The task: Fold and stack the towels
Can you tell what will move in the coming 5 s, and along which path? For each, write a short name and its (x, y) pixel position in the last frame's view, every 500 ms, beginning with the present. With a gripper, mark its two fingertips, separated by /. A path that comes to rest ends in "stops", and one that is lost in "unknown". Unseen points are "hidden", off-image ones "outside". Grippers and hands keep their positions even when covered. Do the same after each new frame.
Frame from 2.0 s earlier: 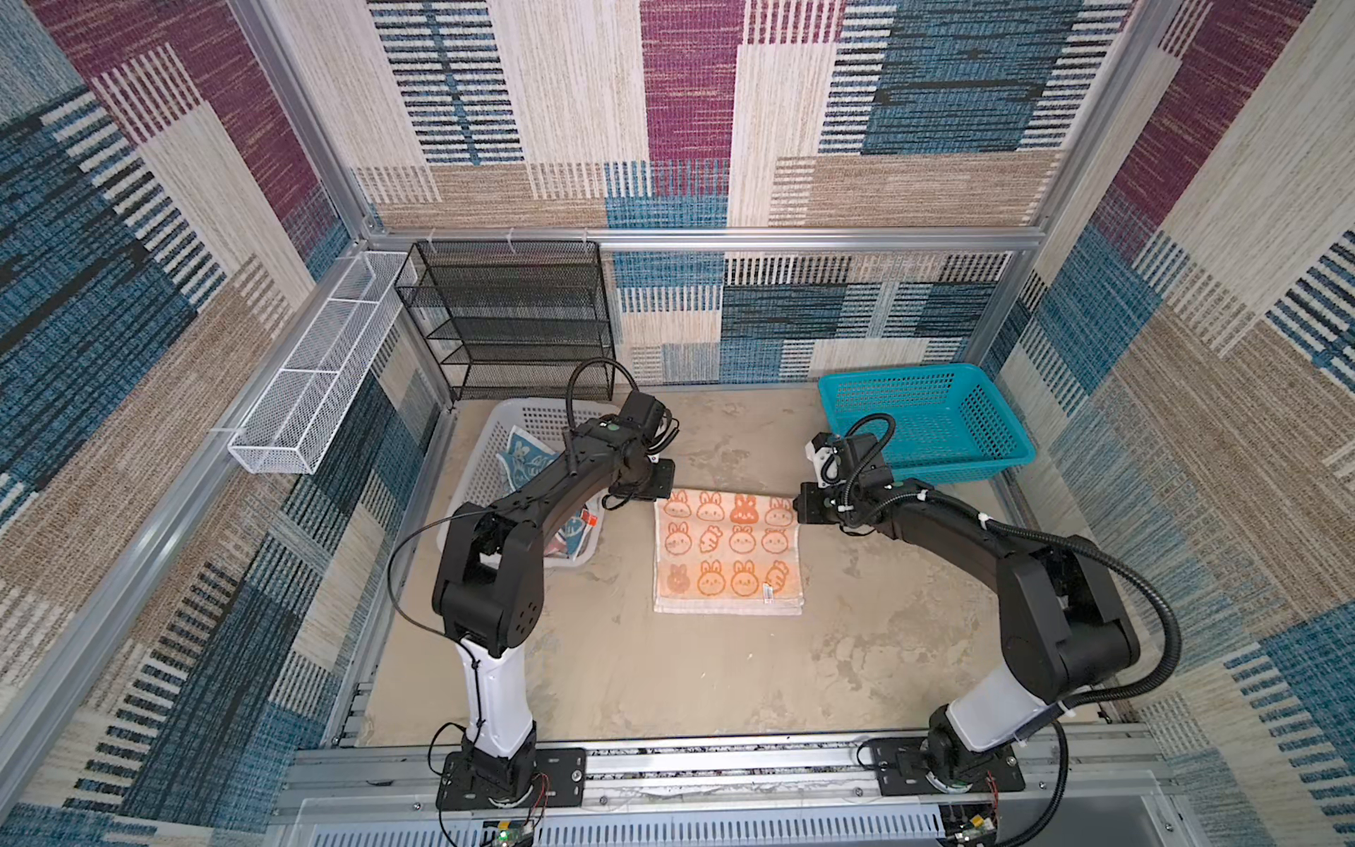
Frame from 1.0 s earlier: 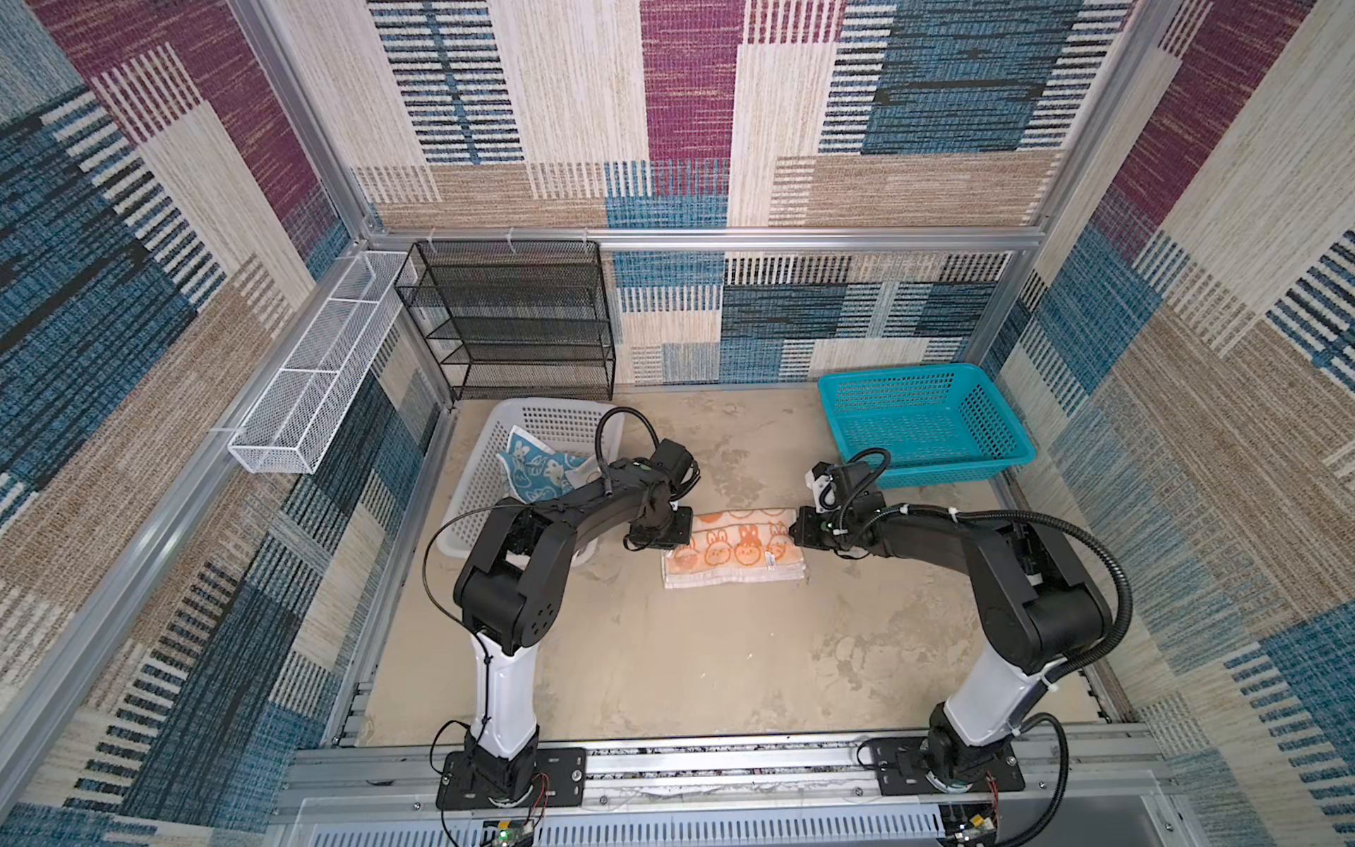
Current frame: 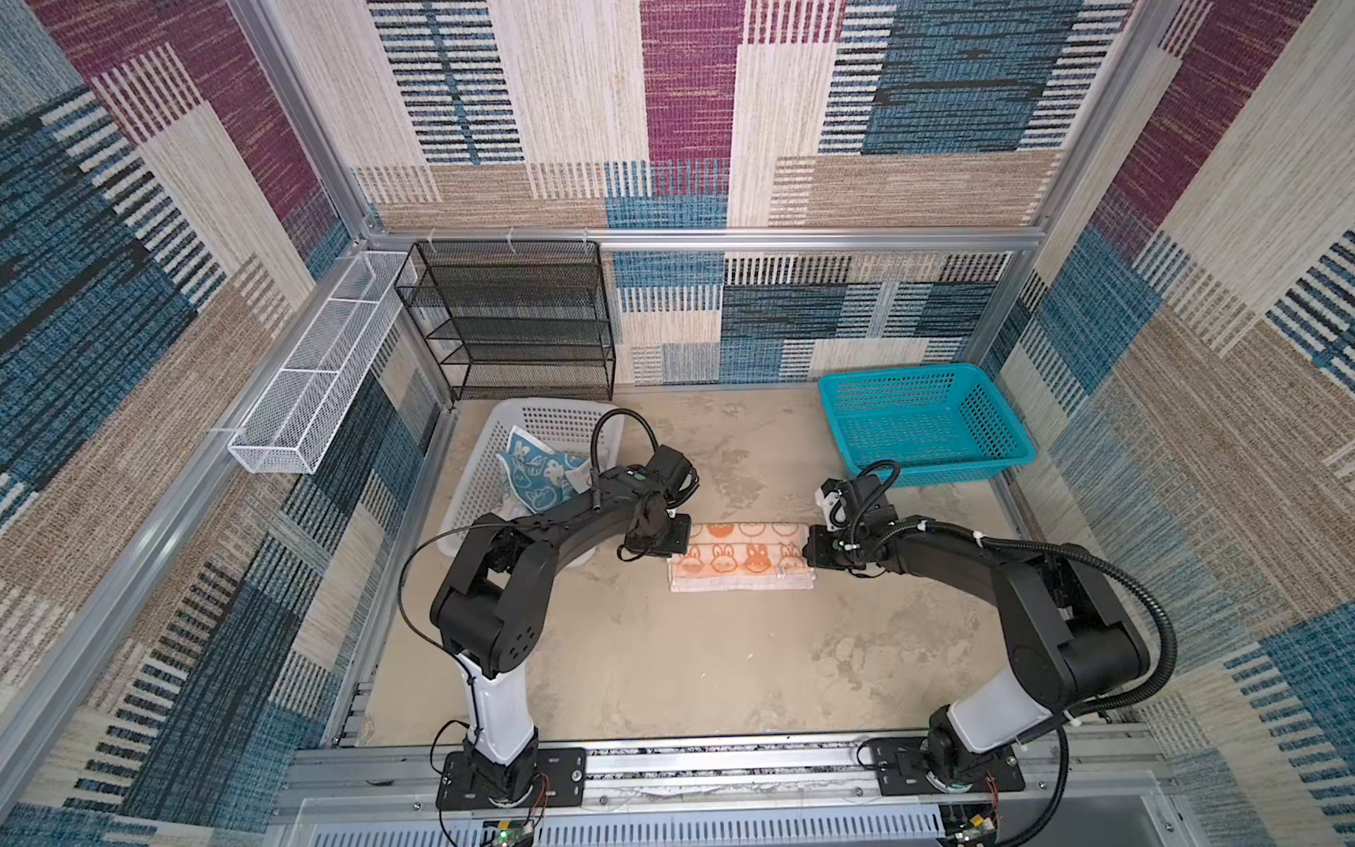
orange bunny towel: (741, 557) (745, 557) (745, 557) (747, 557) (747, 557) (748, 556) (749, 555) (769, 513) (810, 423) (837, 407) (852, 426)
robot's left gripper: (670, 550)/(672, 550) (662, 546)/(685, 549) (669, 523)/(719, 520) (689, 578)/(734, 563) (704, 550)/(749, 537) (721, 568)/(764, 555) (724, 569)/(766, 558) (727, 544)/(771, 534) (762, 472)/(805, 461) (766, 452)/(810, 443) (760, 458)/(804, 449)
robot's right gripper: (804, 552)/(807, 552) (792, 543)/(816, 546) (774, 518)/(816, 524) (770, 566)/(807, 576) (794, 536)/(834, 547) (792, 549)/(822, 557) (793, 553)/(806, 557) (805, 502)/(808, 502) (839, 400)/(842, 400) (873, 390)/(877, 390) (896, 422)/(899, 421)

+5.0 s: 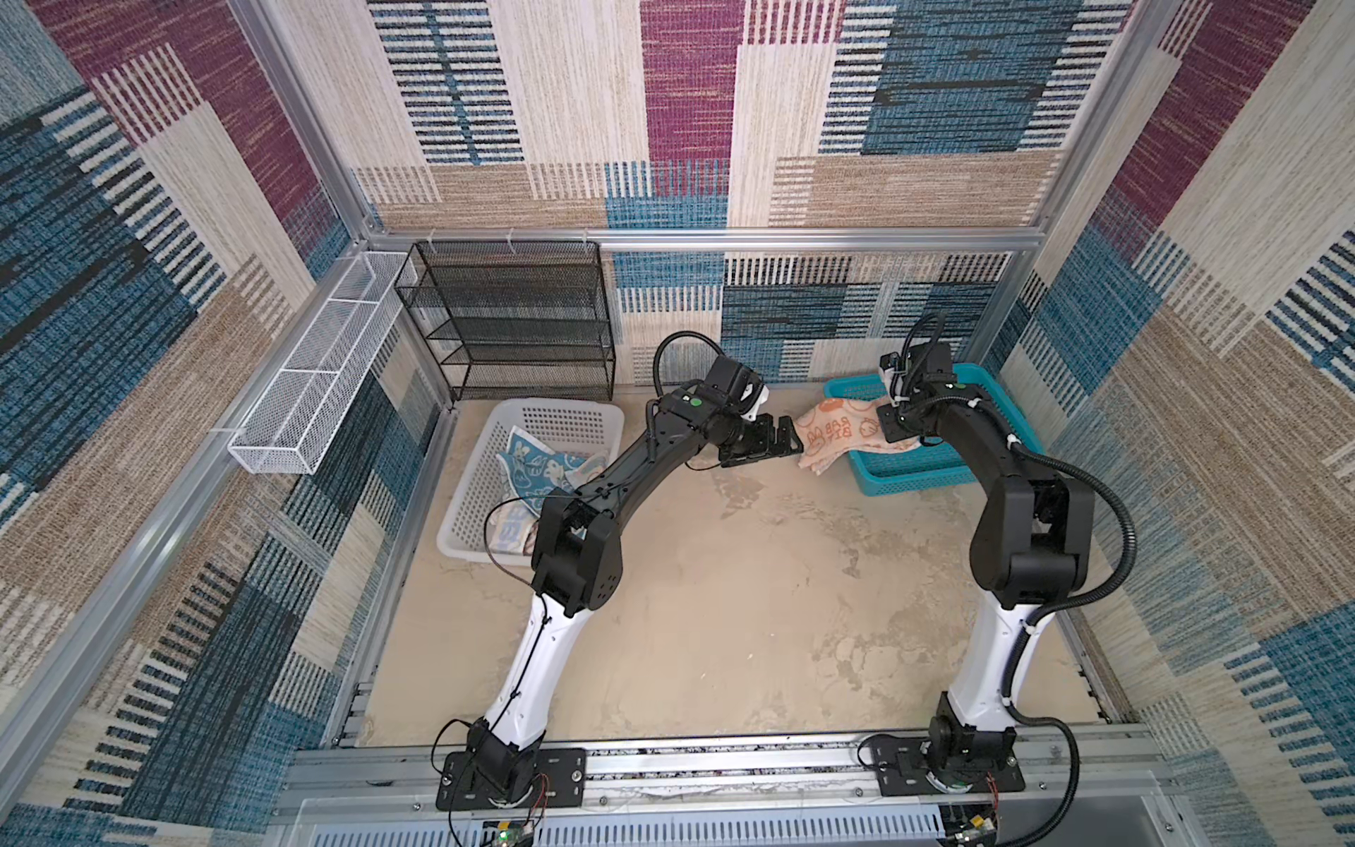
orange bunny towel: (853, 428) (865, 419) (880, 425) (902, 435) (912, 438) stops
robot's left gripper: (760, 457)/(804, 448) (760, 452)/(804, 444) (758, 455)/(801, 447) (754, 457)/(797, 449) (753, 460)/(796, 452) (746, 463)/(791, 456) (708, 461)/(760, 459) (606, 513)/(665, 515) (523, 565)/(580, 543) (515, 582)/(562, 548) (522, 581)/(565, 546)
robot's right gripper: (897, 422)/(900, 421) (920, 403)/(924, 402) (935, 415)/(938, 414) (937, 414)/(940, 412) (939, 422)/(950, 416) (939, 395)/(992, 381) (916, 353)/(975, 360) (777, 392)/(831, 389) (620, 498)/(668, 477) (575, 508)/(613, 494) (594, 503)/(597, 502)

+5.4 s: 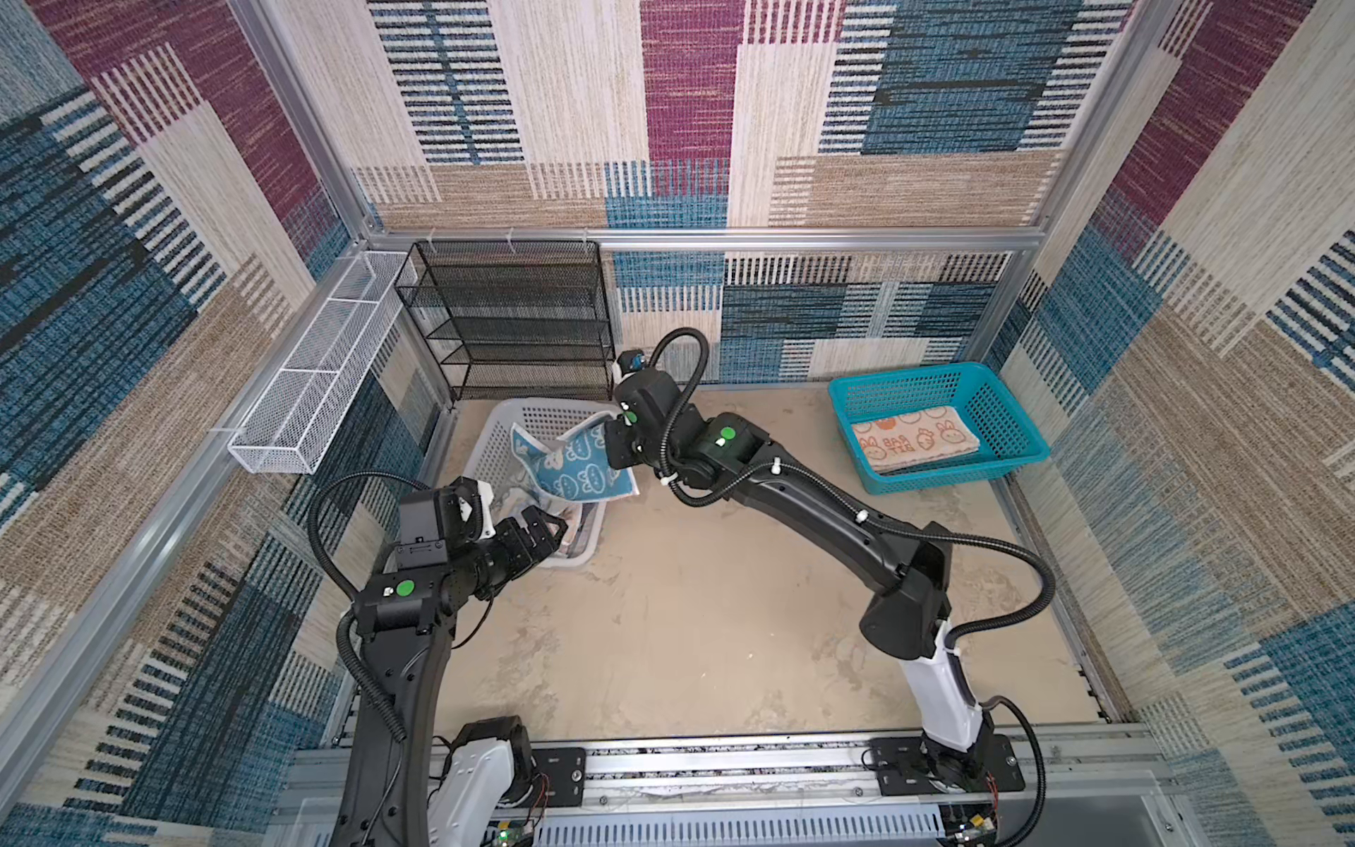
blue bunny towel: (572, 466) (673, 483) (697, 527) (697, 529) (697, 529) (697, 529) (698, 529) (703, 530) (716, 534) (736, 527) (739, 537)
robot's left gripper: (522, 558)/(565, 525) (590, 551)/(640, 534) (642, 549)/(697, 543) (607, 529)/(661, 516) (569, 522)/(611, 490) (577, 515)/(606, 477) (581, 493)/(599, 467) (587, 480)/(593, 471) (629, 425)/(631, 424) (751, 427)/(754, 426) (671, 503)/(673, 503)
robot's right gripper: (615, 428)/(618, 427) (785, 475)/(788, 476) (779, 540)/(812, 542) (732, 504)/(776, 501) (652, 437)/(684, 426) (645, 440)/(676, 427) (653, 444)/(683, 433) (653, 444)/(682, 436) (684, 433)/(714, 431) (790, 410)/(829, 419) (769, 457)/(806, 465)

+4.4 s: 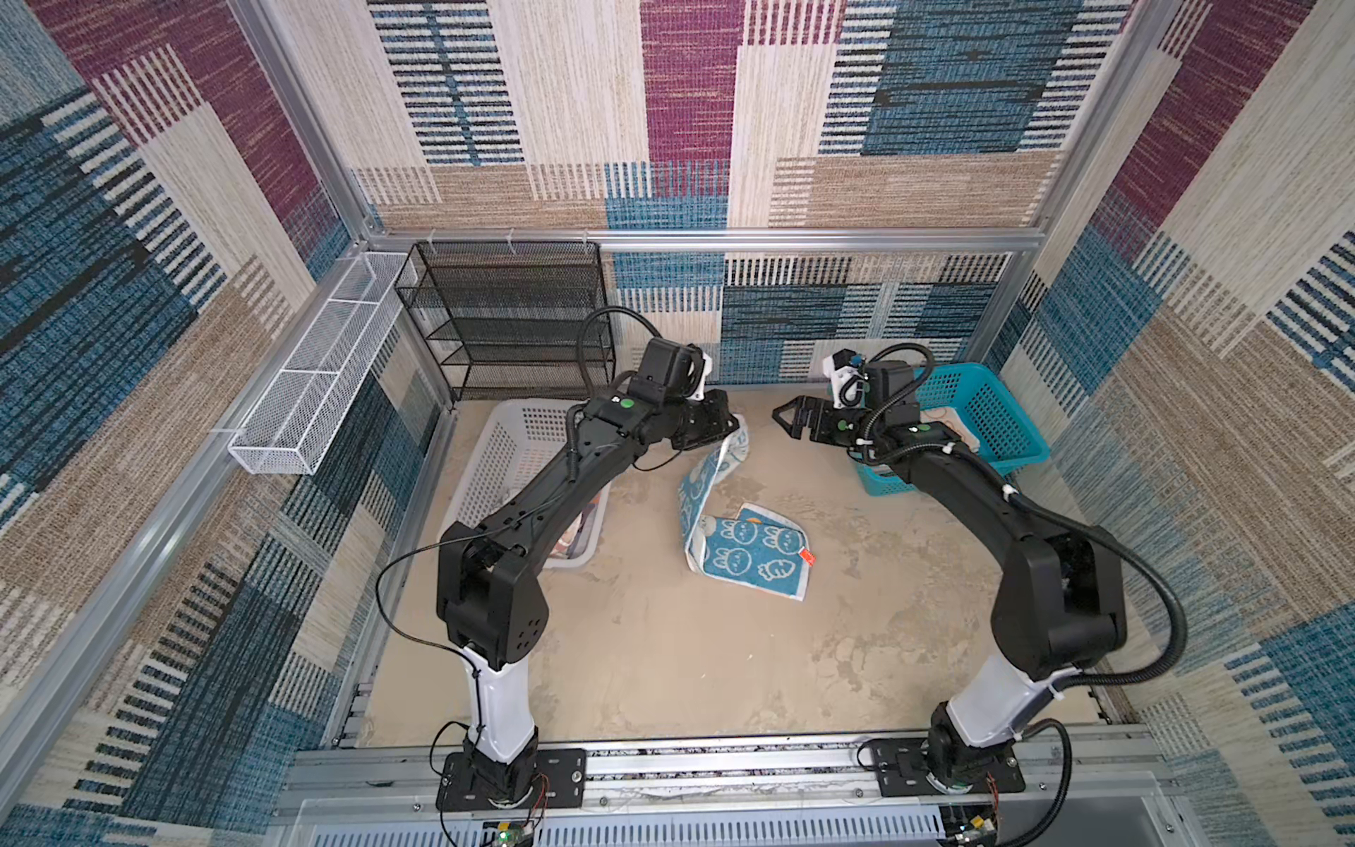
blue bunny towel: (735, 525) (739, 536) (737, 541) (735, 547) (730, 552) (730, 555) (730, 555) (728, 548) (730, 559) stops
robot's left gripper: (734, 423)/(737, 422) (676, 496)/(678, 495) (664, 518)/(667, 518) (664, 520)/(666, 519) (664, 514)/(666, 514) (664, 509)/(667, 509) (664, 509)/(666, 509) (665, 505)/(667, 505) (680, 508)/(683, 508) (667, 539)/(670, 539) (667, 538)/(670, 538)
robot's right gripper: (772, 413)/(810, 419) (784, 445)/(822, 455) (743, 466)/(777, 471) (737, 498)/(754, 500) (747, 521)/(756, 520) (756, 513)/(783, 516) (751, 506)/(769, 513) (738, 483)/(741, 484) (749, 528)/(751, 528) (757, 543)/(771, 546) (749, 517)/(762, 520)

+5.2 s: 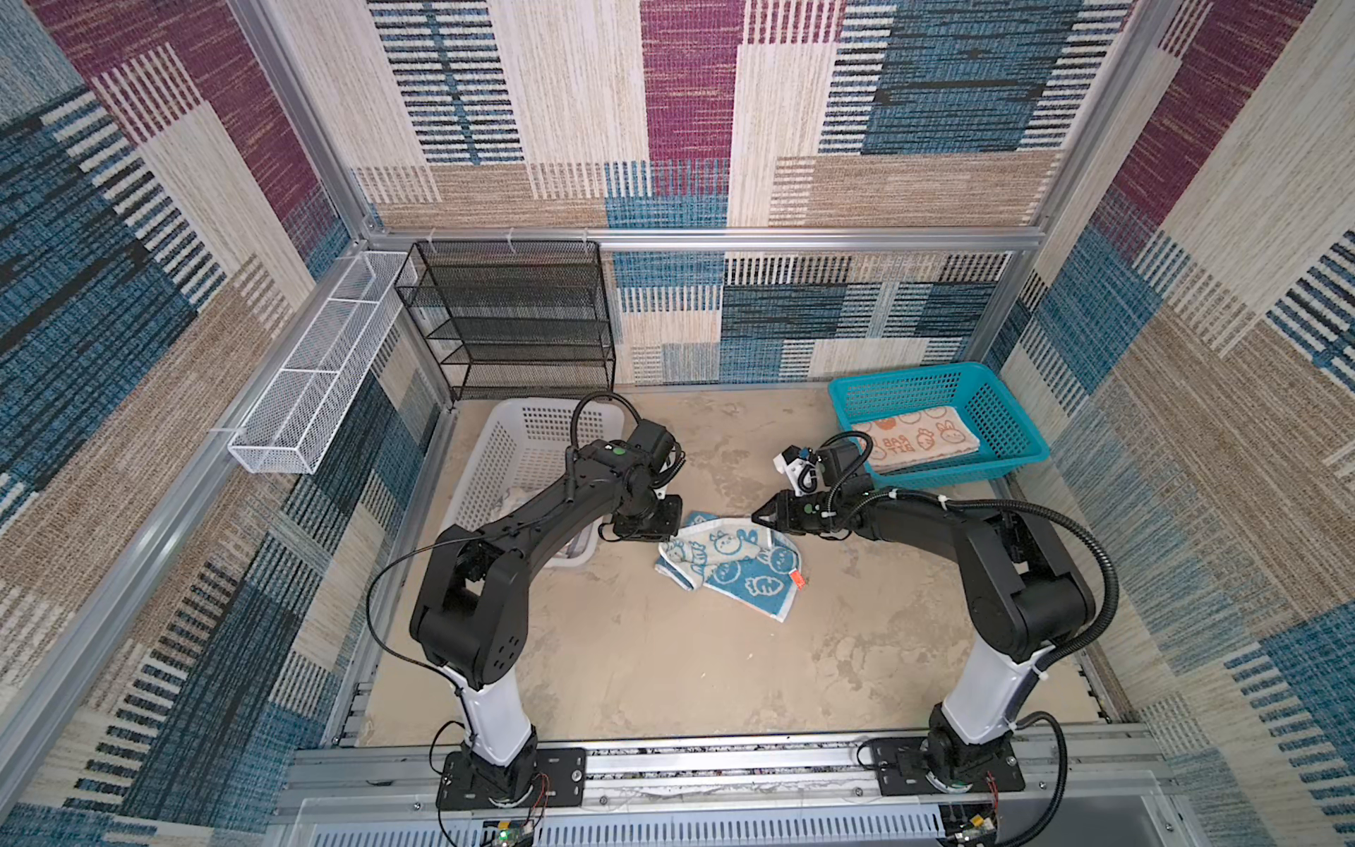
blue bunny towel: (733, 561) (731, 556) (726, 531) (729, 487) (747, 478) (749, 491) (735, 503) (735, 489) (737, 515) stops
robot's left gripper: (667, 538)/(669, 538) (668, 535)/(671, 535) (668, 525)/(670, 525) (651, 350)/(654, 350) (658, 349)/(661, 351) (661, 346)/(665, 348) (685, 363)/(688, 364) (687, 414)/(689, 415) (683, 493)/(685, 494) (680, 483)/(682, 484) (681, 528)/(684, 529)
robot's right gripper: (752, 517)/(758, 518) (754, 520)/(764, 521) (761, 509)/(762, 510) (808, 318)/(811, 318) (870, 348)/(872, 347) (863, 353)/(865, 352) (814, 374)/(817, 374) (799, 427)/(801, 427) (799, 495)/(801, 495) (800, 500)/(802, 500) (799, 534)/(801, 535)

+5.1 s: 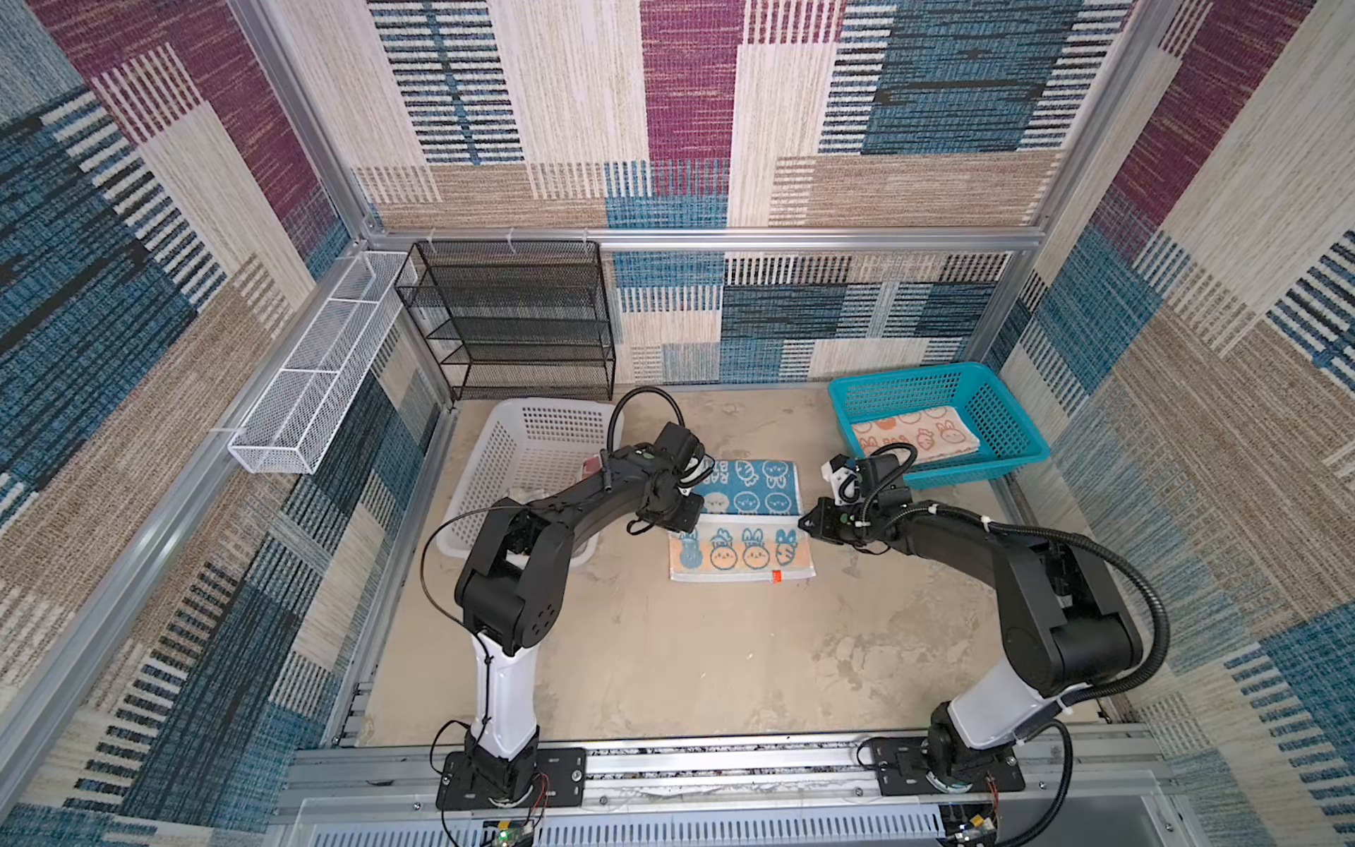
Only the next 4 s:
robot's left gripper: (683, 521)/(685, 522) (685, 541)/(687, 542) (687, 554)/(689, 554) (669, 536)/(717, 547) (703, 498)/(746, 493) (705, 512)/(745, 502) (708, 511)/(748, 502) (701, 503)/(738, 488) (698, 479)/(732, 457)
robot's right gripper: (800, 523)/(802, 524) (807, 539)/(809, 539) (806, 550)/(808, 551) (791, 527)/(823, 535) (769, 508)/(801, 520) (763, 533)/(795, 543) (767, 561)/(801, 568) (747, 521)/(780, 524) (707, 534)/(742, 523)

